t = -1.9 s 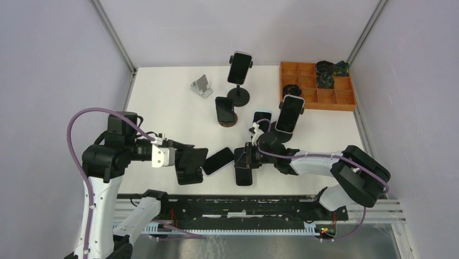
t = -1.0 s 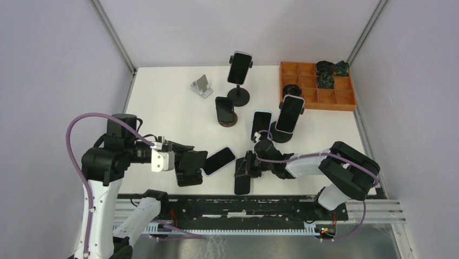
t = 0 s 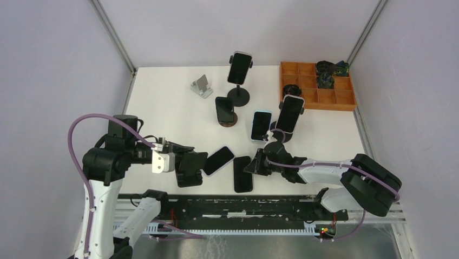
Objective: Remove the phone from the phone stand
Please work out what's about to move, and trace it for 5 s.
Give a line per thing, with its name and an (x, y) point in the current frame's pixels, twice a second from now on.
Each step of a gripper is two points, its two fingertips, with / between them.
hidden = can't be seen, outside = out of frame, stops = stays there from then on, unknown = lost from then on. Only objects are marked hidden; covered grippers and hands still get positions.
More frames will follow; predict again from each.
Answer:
black phone: (243, 174) (235, 170) (229, 166) (227, 162) stops
phone in lavender case: (218, 160) (214, 160) (210, 160) stops
black folding phone stand: (190, 169) (190, 169) (190, 169) (190, 170) (191, 170) (194, 168) (200, 168) (207, 169) (208, 166) (206, 161) (201, 134)
robot's left gripper: (195, 151)/(195, 152) (194, 151)/(194, 152) (194, 151)/(194, 152) (194, 153)/(194, 154) (195, 153)/(195, 154) (197, 151)/(196, 152) (196, 153)/(196, 154) (196, 142)/(193, 168) (198, 147)/(196, 168) (197, 154)/(197, 154) (196, 130)/(197, 131)
robot's right gripper: (246, 170)/(248, 170) (240, 165)/(240, 165) (231, 159)/(231, 159) (229, 151)/(244, 153) (220, 152)/(226, 139) (208, 176)/(206, 158) (194, 168)/(194, 168) (207, 168)/(207, 168) (208, 162)/(208, 162) (203, 160)/(203, 160) (215, 148)/(224, 133)

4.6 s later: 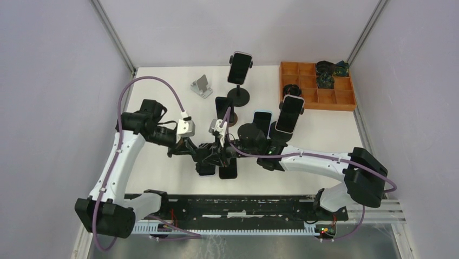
black folding phone stand: (206, 160) (199, 124) (195, 111) (191, 102) stops
phone in clear case: (240, 68) (240, 68) (240, 68) (240, 68) (240, 68) (239, 68) (238, 69) (236, 69) (235, 68) (236, 63) (245, 54)
robot's left gripper: (197, 152)/(197, 152) (194, 118)/(194, 118) (192, 104)/(192, 104) (189, 96)/(189, 96) (176, 81)/(188, 91) (167, 69)/(182, 81) (171, 78)/(185, 90) (174, 85)/(186, 96) stops
robot's right gripper: (203, 160)/(204, 157) (223, 144)/(234, 127) (242, 140)/(257, 125) (245, 136)/(261, 123) (241, 89)/(259, 80) (241, 69)/(258, 62) (234, 67)/(248, 60) (236, 59)/(242, 56) (236, 56)/(237, 55) (240, 48)/(241, 47) (252, 26)/(253, 26)

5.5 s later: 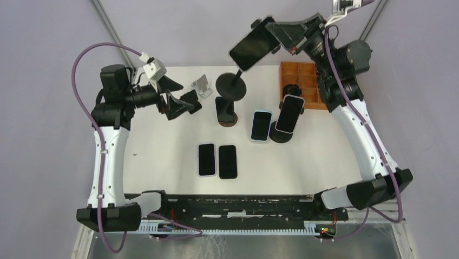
phone in clear case: (255, 44) (225, 115) (212, 138) (209, 135) (209, 128) (198, 139) (186, 147) stops
tall black round-base phone stand: (242, 67) (220, 138) (212, 161) (210, 155) (211, 146) (202, 157) (190, 163) (187, 160) stops
robot's left gripper: (184, 88)/(194, 105) (197, 117)/(200, 140) (199, 136)/(198, 161) (195, 144)/(195, 172) (194, 143)/(197, 170) (201, 134)/(200, 158) (202, 141)/(200, 155) (200, 144)/(200, 151) (198, 143)/(198, 151) (198, 139)/(198, 147) (199, 143)/(199, 151)
robot's right gripper: (268, 23)/(269, 23) (226, 95)/(226, 95) (207, 121)/(207, 121) (204, 121)/(204, 120) (209, 102)/(209, 101) (197, 116)/(197, 115) (180, 124)/(180, 123) (180, 127)/(179, 126) (194, 130)/(192, 120) (211, 135)/(208, 113) (196, 140)/(192, 126)

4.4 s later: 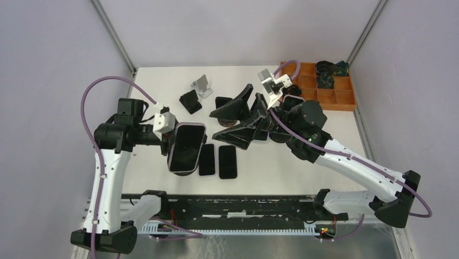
phone in clear case: (186, 147) (186, 148) (186, 150) (189, 149) (194, 148) (199, 147) (201, 143) (199, 140) (198, 137) (207, 117) (231, 102)
tall black round-base phone stand: (184, 155) (186, 158) (186, 161) (182, 161) (177, 160) (173, 160) (173, 159) stops
robot's left gripper: (198, 139)/(198, 147) (199, 143)/(199, 150) (199, 145)/(198, 152) (198, 147)/(197, 155) (198, 146)/(198, 153) (199, 148)/(198, 156) (198, 150)/(198, 158) (197, 146)/(197, 153) (197, 145)/(197, 152) (198, 140)/(198, 148) (194, 149)/(194, 157)
robot's right gripper: (213, 133)/(211, 113) (197, 140)/(193, 124) (189, 135)/(188, 131) (188, 134)/(187, 133) (199, 128)/(198, 127) (204, 130)/(204, 129) (210, 125)/(209, 123) (212, 140)/(209, 126) (193, 125)/(193, 124) (200, 114)/(199, 112) (251, 59)/(251, 57)

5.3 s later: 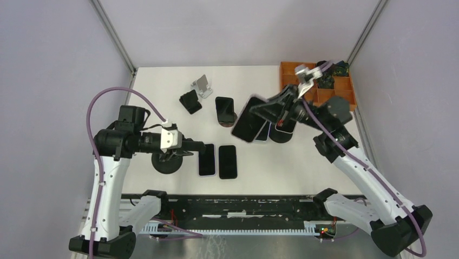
phone in clear case: (250, 119) (261, 171) (252, 173) (250, 167) (251, 168) (249, 168) (248, 169) stops
robot's left gripper: (193, 144)/(193, 153) (194, 139)/(194, 147) (193, 139)/(194, 147) (193, 139)/(194, 147) (193, 139)/(194, 147) (193, 138)/(194, 147) (193, 137)/(194, 145) (195, 135)/(195, 144) (194, 140)/(194, 148) (190, 144)/(190, 151) (189, 145)/(188, 153)
robot's right gripper: (251, 106)/(252, 104) (257, 159)/(258, 159) (247, 163)/(248, 163) (243, 155)/(251, 152) (246, 156)/(261, 151) (251, 161)/(265, 155) (245, 172)/(256, 168) (232, 144)/(243, 136) (209, 142)/(213, 124) (196, 163)/(201, 148) (191, 160)/(193, 155)

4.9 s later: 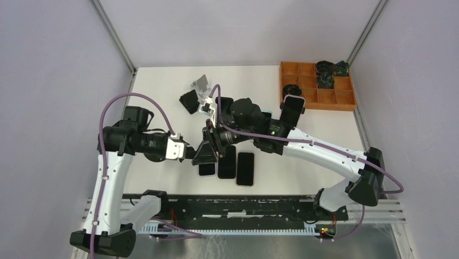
tall black round-base phone stand: (171, 150) (171, 150) (217, 145) (261, 158) (284, 186) (282, 188) (284, 190) (283, 186) (256, 167) (228, 156) (221, 152)
robot's left gripper: (189, 145)/(188, 153) (189, 145)/(188, 153) (190, 118)/(193, 144) (186, 103)/(194, 130) (185, 107)/(194, 133) (186, 109)/(194, 135) (186, 109)/(194, 135) (188, 110)/(195, 136) (191, 119)/(196, 146) (196, 123)/(200, 146) (196, 127)/(197, 131)
robot's right gripper: (192, 162)/(195, 155) (190, 158)/(191, 155) (195, 131)/(196, 128) (205, 101)/(205, 101) (234, 116)/(248, 105) (274, 159)/(293, 155) (278, 175)/(293, 174) (277, 182)/(279, 182) (246, 166)/(249, 165) (214, 154)/(216, 152) (201, 149)/(204, 148)

